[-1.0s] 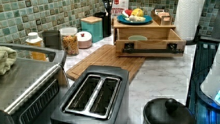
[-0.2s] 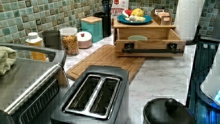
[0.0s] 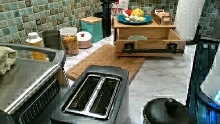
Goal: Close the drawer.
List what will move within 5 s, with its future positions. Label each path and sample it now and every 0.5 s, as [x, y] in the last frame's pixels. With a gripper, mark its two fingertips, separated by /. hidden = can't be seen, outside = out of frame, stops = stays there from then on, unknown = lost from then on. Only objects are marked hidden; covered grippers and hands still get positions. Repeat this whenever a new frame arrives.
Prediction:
robot gripper: [108, 20]/[110, 16] [117, 30]/[119, 27] [122, 36]/[123, 33] [130, 48]/[132, 43] [139, 52]/[140, 47] [142, 52]/[143, 47] [142, 53]/[144, 49] [147, 59]/[148, 54] [153, 64]/[153, 60] [157, 64]/[157, 60] [157, 61]/[156, 57]

